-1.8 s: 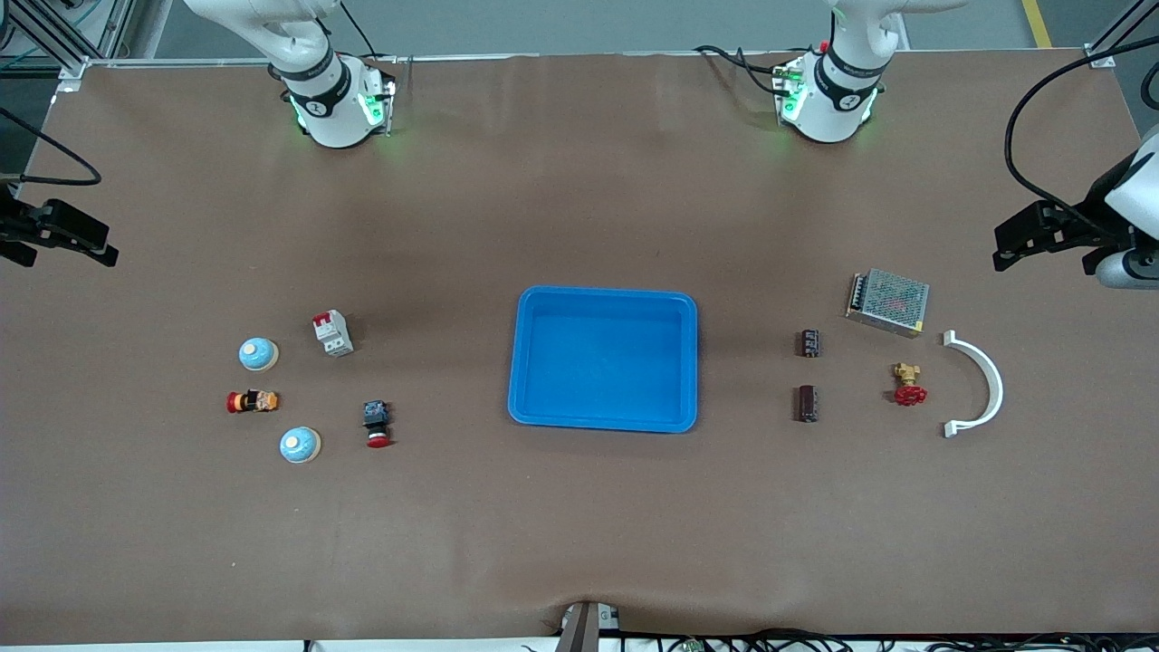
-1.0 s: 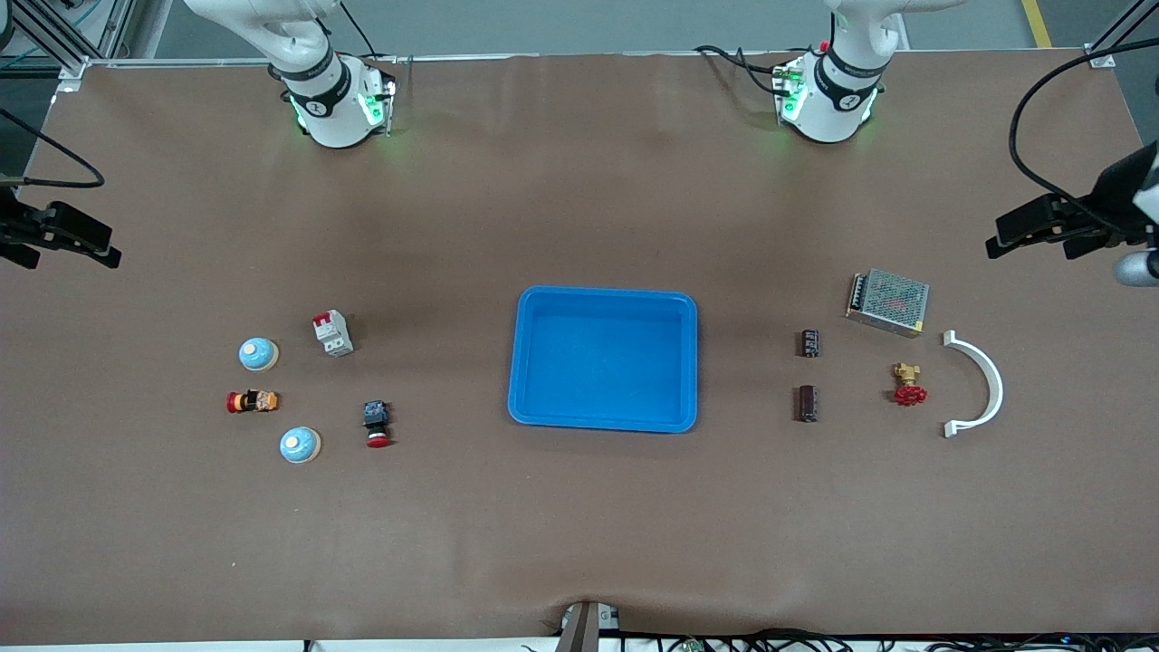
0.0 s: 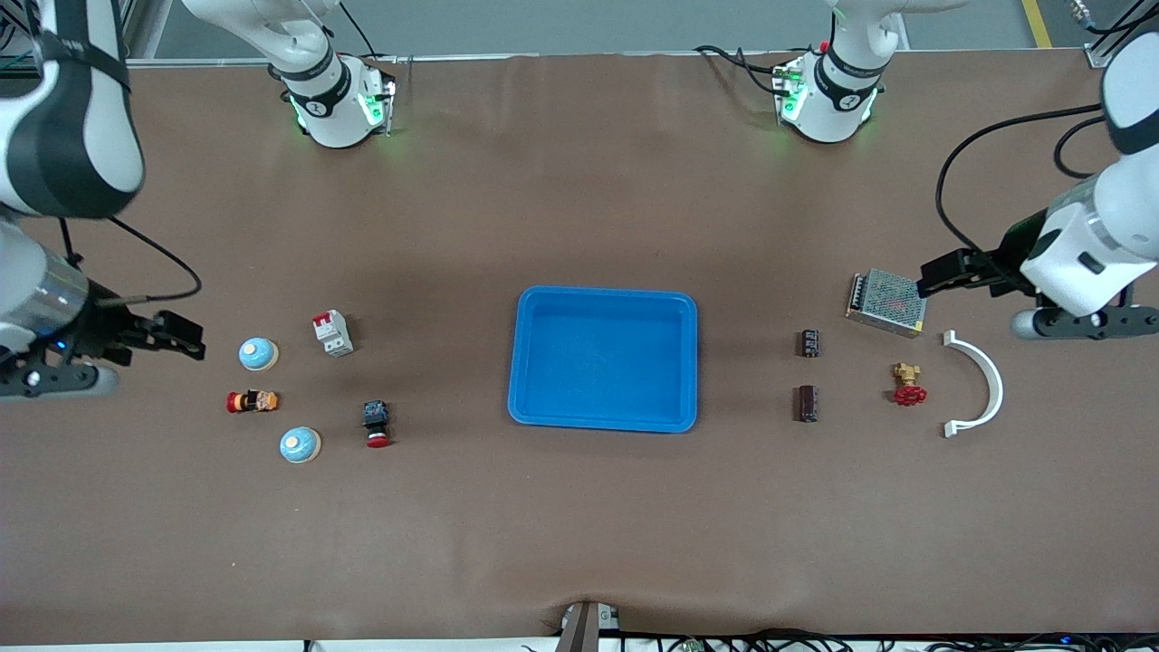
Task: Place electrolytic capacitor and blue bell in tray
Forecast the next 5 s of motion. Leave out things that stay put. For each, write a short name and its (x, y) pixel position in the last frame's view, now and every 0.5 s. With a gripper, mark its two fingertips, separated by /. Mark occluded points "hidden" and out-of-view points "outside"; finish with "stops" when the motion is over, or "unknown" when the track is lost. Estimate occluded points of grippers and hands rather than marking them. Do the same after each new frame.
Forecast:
robot's left gripper: (920, 293)/(986, 291) (874, 316)/(935, 316) (851, 323)/(908, 324) (829, 328)/(883, 330) (819, 331)/(871, 333) (805, 343)/(853, 345) (792, 349)/(838, 353) (787, 350)/(832, 354) (787, 347)/(832, 351) (800, 346)/(816, 347) (804, 351)/(820, 347)
robot's right gripper: (134, 360)/(201, 355) (184, 405)/(245, 395) (208, 433)/(263, 419) (227, 444)/(280, 428) (248, 448)/(298, 432) (265, 452)/(312, 432) (270, 452)/(316, 431) (274, 453)/(319, 433) (274, 453)/(318, 432) (277, 453)/(317, 434) (283, 452)/(316, 437)

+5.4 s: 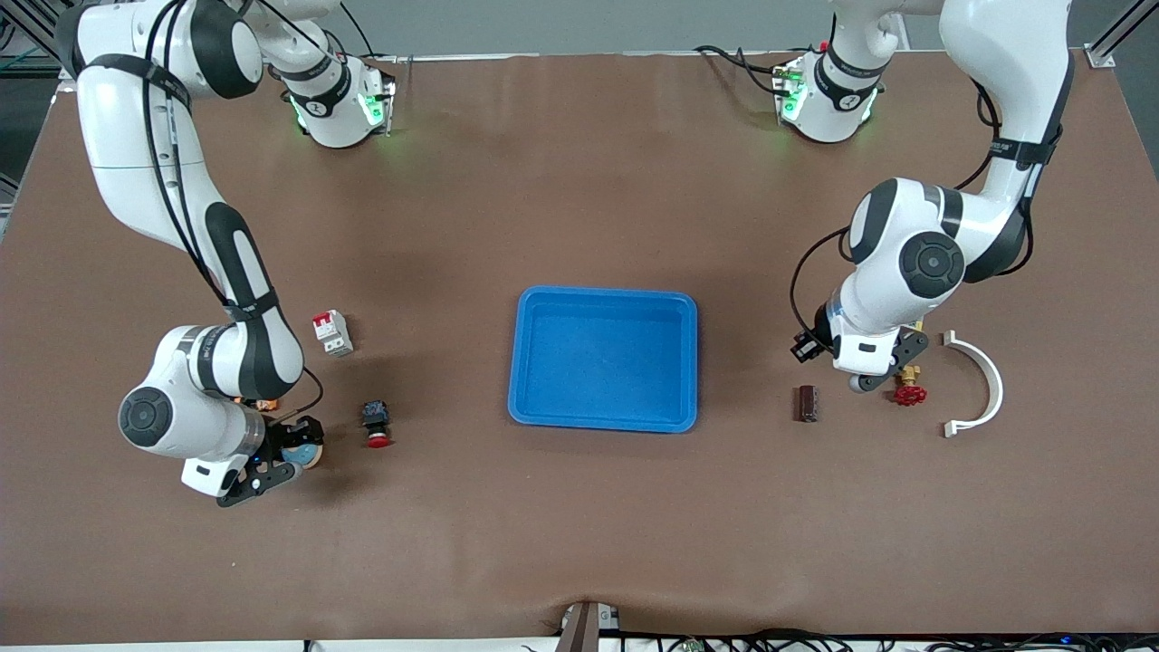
light blue bell: (302, 449) (325, 438) (389, 414) (463, 385) (522, 364) (547, 353) (557, 342) (564, 336) stops
short black electrolytic capacitor: (806, 346) (780, 346) (756, 343) (720, 340) (679, 335) (661, 332) stops
robot's left gripper: (800, 351)/(813, 341) (775, 348)/(785, 333) (752, 341)/(759, 324) (708, 347)/(708, 329) (674, 340)/(674, 323) (657, 337)/(656, 321) (659, 341)/(659, 326) (663, 343)/(663, 327) (662, 344)/(663, 329) (665, 360)/(667, 323) (698, 379)/(701, 334)
robot's right gripper: (285, 455)/(318, 440) (296, 441)/(330, 432) (373, 410)/(410, 410) (460, 379)/(496, 385) (501, 353)/(536, 360) (530, 342)/(563, 349) (543, 330)/(576, 337) (548, 329)/(581, 336) stops

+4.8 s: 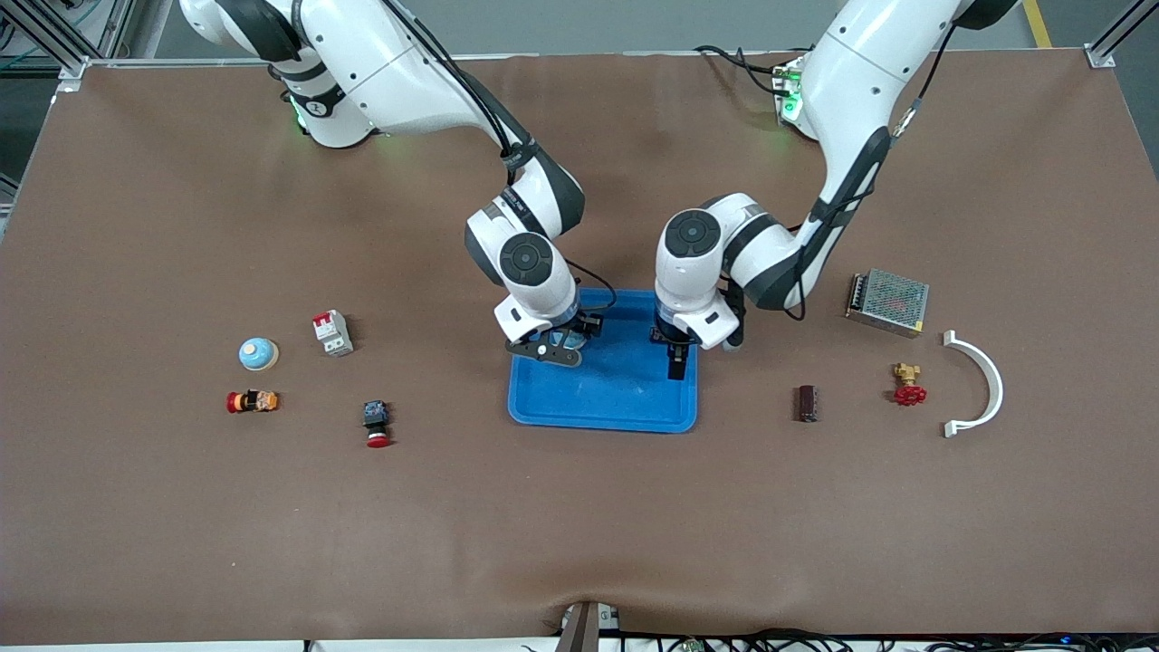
robot's left gripper: (675, 372)/(677, 329) (724, 385)/(730, 338) (772, 402)/(791, 357) (812, 415)/(848, 378) (821, 417)/(873, 400) (812, 414)/(866, 409) (783, 415)/(833, 413) (797, 407)/(846, 407) (807, 407)/(856, 408) (798, 409)/(846, 410) (789, 404)/(836, 405)
robot's right gripper: (555, 327)/(587, 333) (555, 326)/(588, 333) (551, 325)/(596, 334) (534, 305)/(583, 315) (440, 315)/(496, 319) (351, 340)/(411, 334) (291, 352)/(351, 339) (254, 368)/(311, 350) (200, 379)/(253, 357) (180, 377)/(231, 356) (188, 369)/(236, 349)

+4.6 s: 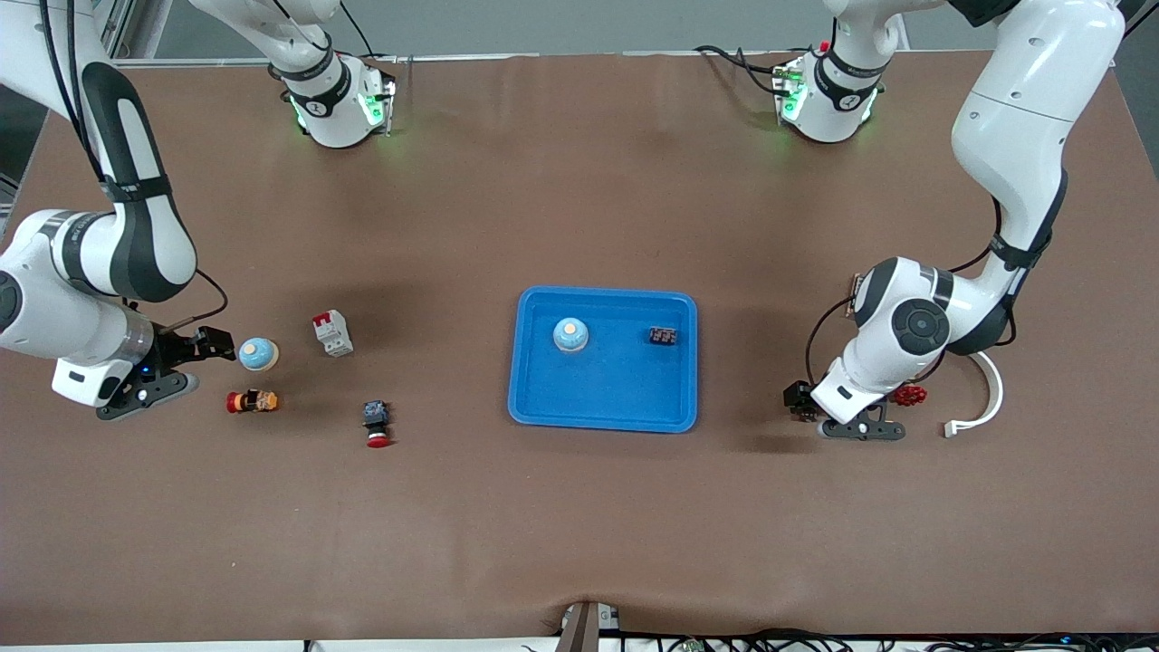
long dark brown electrolytic capacitor: (808, 402) (808, 402) (808, 402) (808, 402) (801, 404) (795, 405) (770, 400) (727, 393) (681, 386) (654, 382) (653, 382)
robot's left gripper: (795, 408)/(843, 410) (788, 404)/(835, 405) (786, 404)/(833, 405) (796, 402)/(817, 402) (803, 407)/(817, 401) (793, 418)/(799, 404) (767, 409)/(768, 393) (709, 396)/(709, 379) (669, 390)/(669, 373) (649, 390)/(649, 375) (651, 391)/(651, 376)
robot's right gripper: (180, 377)/(230, 356) (192, 369)/(239, 349) (200, 367)/(247, 347) (205, 367)/(251, 347) (221, 363)/(265, 343) (221, 365)/(264, 345) (228, 367)/(271, 346) (230, 367)/(272, 347) stops

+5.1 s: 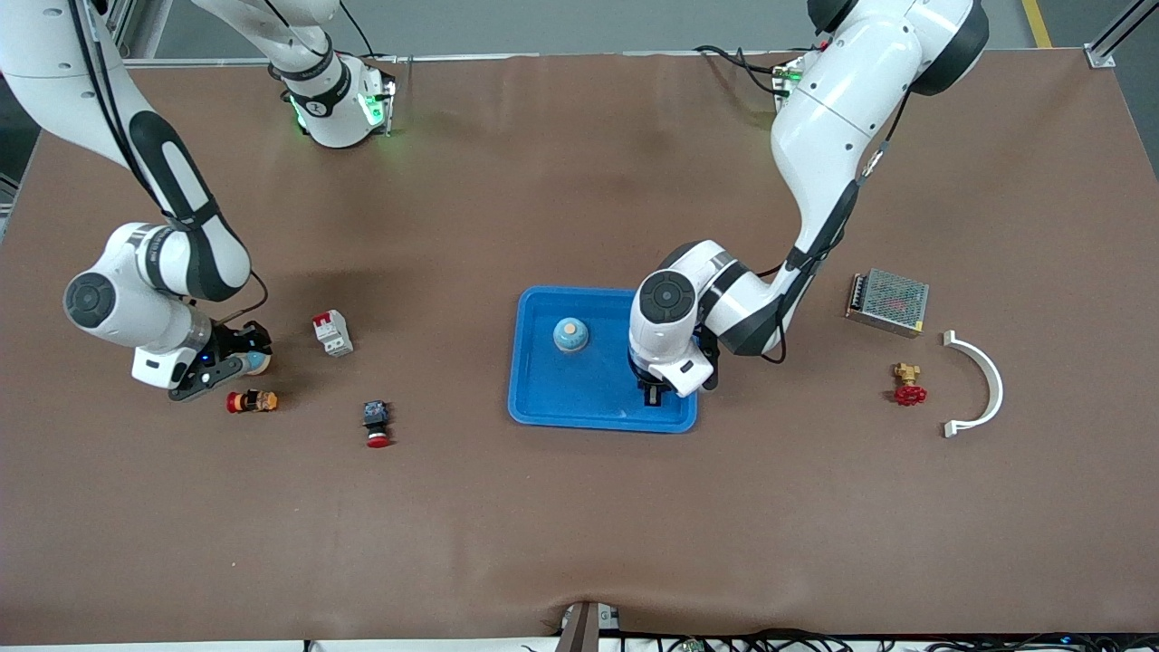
light blue bell: (252, 357) (251, 366) (282, 371) (381, 365) (450, 363) (492, 367) (534, 371) (543, 373) (548, 375) stops
robot's left gripper: (651, 390)/(651, 375) (650, 394)/(651, 373) (652, 406)/(655, 361) (683, 406)/(693, 359) (742, 422)/(765, 377) (781, 430)/(813, 391) (810, 436)/(856, 412) (822, 444)/(876, 437) (862, 458)/(915, 451) stops
robot's right gripper: (235, 366)/(265, 351) (214, 372)/(246, 356) (260, 381)/(298, 370) (365, 364)/(403, 362) (448, 355)/(484, 360) (499, 362)/(533, 370) (520, 366)/(553, 375) (532, 373)/(565, 383) stops

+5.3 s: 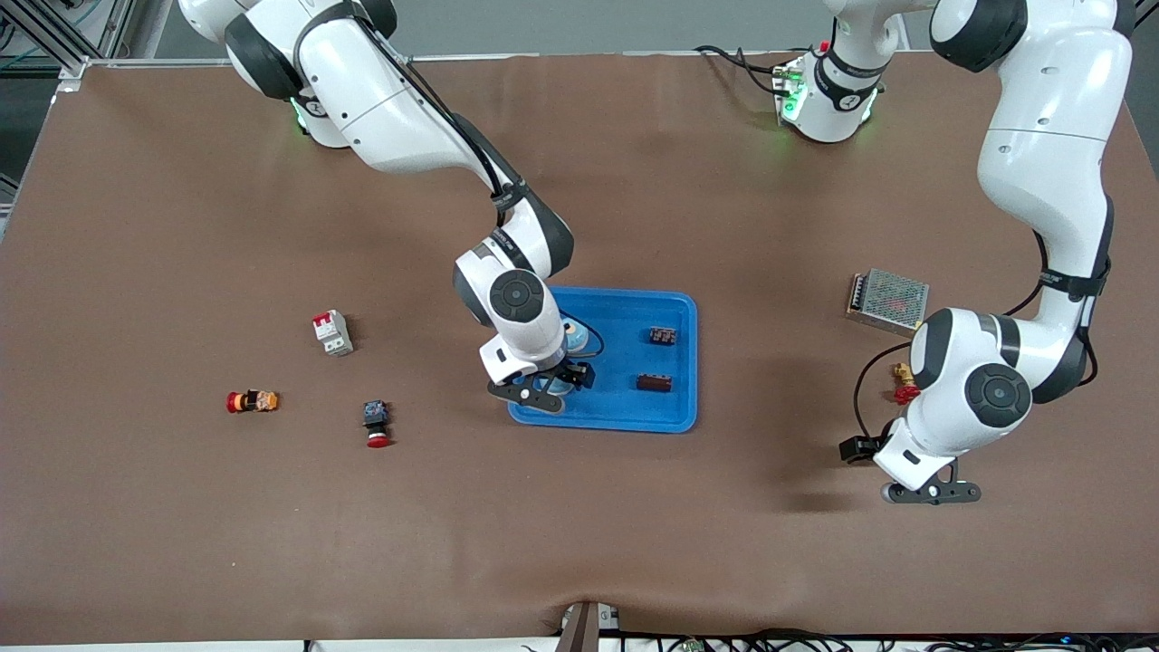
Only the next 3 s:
robot's left gripper: (853, 458)/(905, 457) (875, 459)/(932, 458) (913, 395)/(979, 390) (935, 366)/(1004, 358) (959, 312)/(1033, 306) (1001, 212)/(1083, 211) (976, 216)/(1056, 217)
robot's right gripper: (535, 374)/(578, 385) (534, 371)/(580, 383) (507, 319)/(561, 333) (401, 227)/(468, 234) (288, 192)/(358, 188) (153, 214)/(223, 206) (91, 222)/(164, 221)

